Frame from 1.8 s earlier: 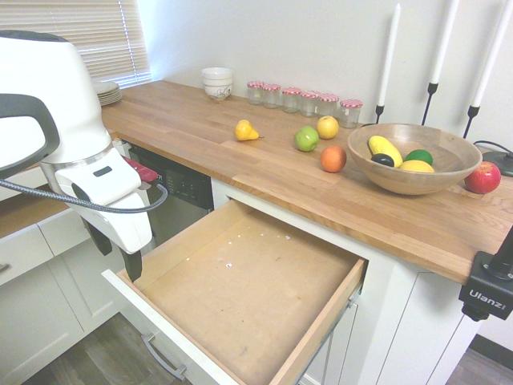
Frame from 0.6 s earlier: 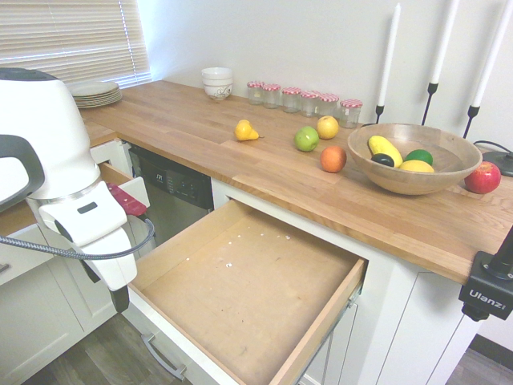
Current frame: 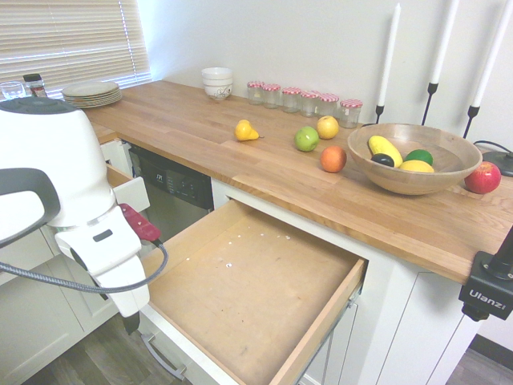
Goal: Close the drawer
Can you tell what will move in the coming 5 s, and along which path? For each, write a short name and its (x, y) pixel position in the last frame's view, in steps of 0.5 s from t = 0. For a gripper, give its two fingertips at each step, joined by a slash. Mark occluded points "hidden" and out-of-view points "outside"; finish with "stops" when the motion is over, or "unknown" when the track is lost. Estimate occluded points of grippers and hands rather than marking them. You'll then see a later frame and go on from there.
wooden drawer with white front: (234, 295) (234, 295) (234, 295) (234, 295) (234, 295) (234, 295) (234, 295) (234, 295) (234, 295) (238, 292) (250, 283)
gripper: (137, 328)/(114, 298) (147, 365)/(126, 334) (146, 382)/(126, 350) outside/(126, 371) outside/(132, 374) outside/(142, 360) (169, 383)/(150, 360) (165, 377)/(154, 364) (159, 371)/(158, 369) (162, 366)/(162, 366) (182, 341)/(182, 341)

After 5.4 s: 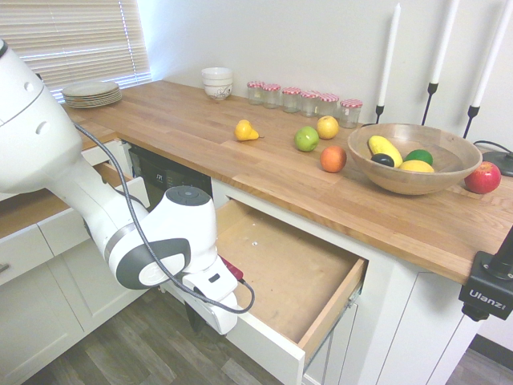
wooden drawer with white front: (259, 276) (269, 268) (278, 260) (287, 253) (293, 248) (296, 245) stops
gripper: (199, 327)/(199, 327) (217, 310)/(217, 310) (233, 291)/(233, 291) (248, 276)/(248, 276) (256, 267)/(256, 267) (260, 260)/(260, 260) (261, 262)/(261, 262) (261, 262)/(261, 262) (266, 266)/(258, 260) (267, 272)/(251, 260) (249, 279)/(227, 260)

